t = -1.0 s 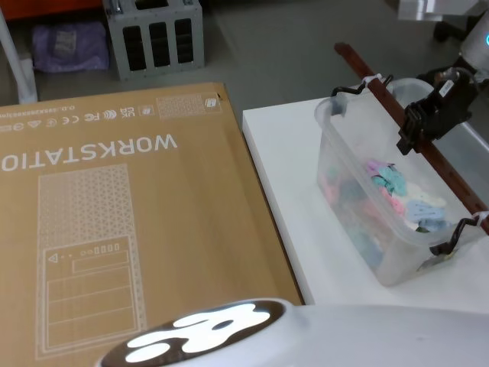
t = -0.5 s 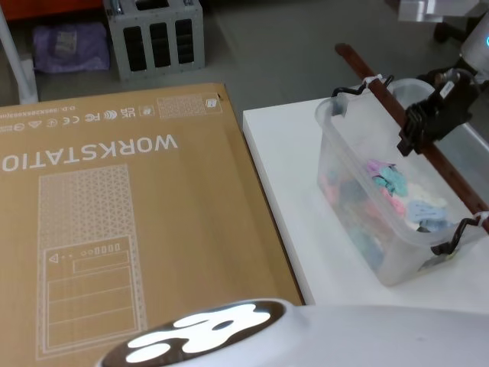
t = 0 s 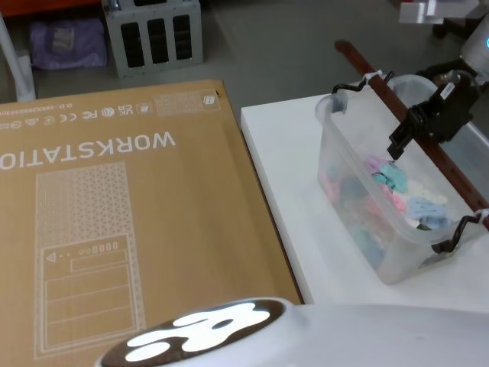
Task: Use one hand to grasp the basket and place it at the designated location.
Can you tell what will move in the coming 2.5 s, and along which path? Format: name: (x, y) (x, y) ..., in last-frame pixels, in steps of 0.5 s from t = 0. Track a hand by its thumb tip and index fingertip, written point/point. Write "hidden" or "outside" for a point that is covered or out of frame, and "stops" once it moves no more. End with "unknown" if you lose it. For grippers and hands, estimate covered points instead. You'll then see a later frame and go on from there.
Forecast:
black robot hand: (435, 141)/(395, 157) (435, 142)/(392, 154) (434, 140)/(389, 150) (429, 128)/(387, 139) (432, 109)/(389, 124) (440, 90)/(395, 108)

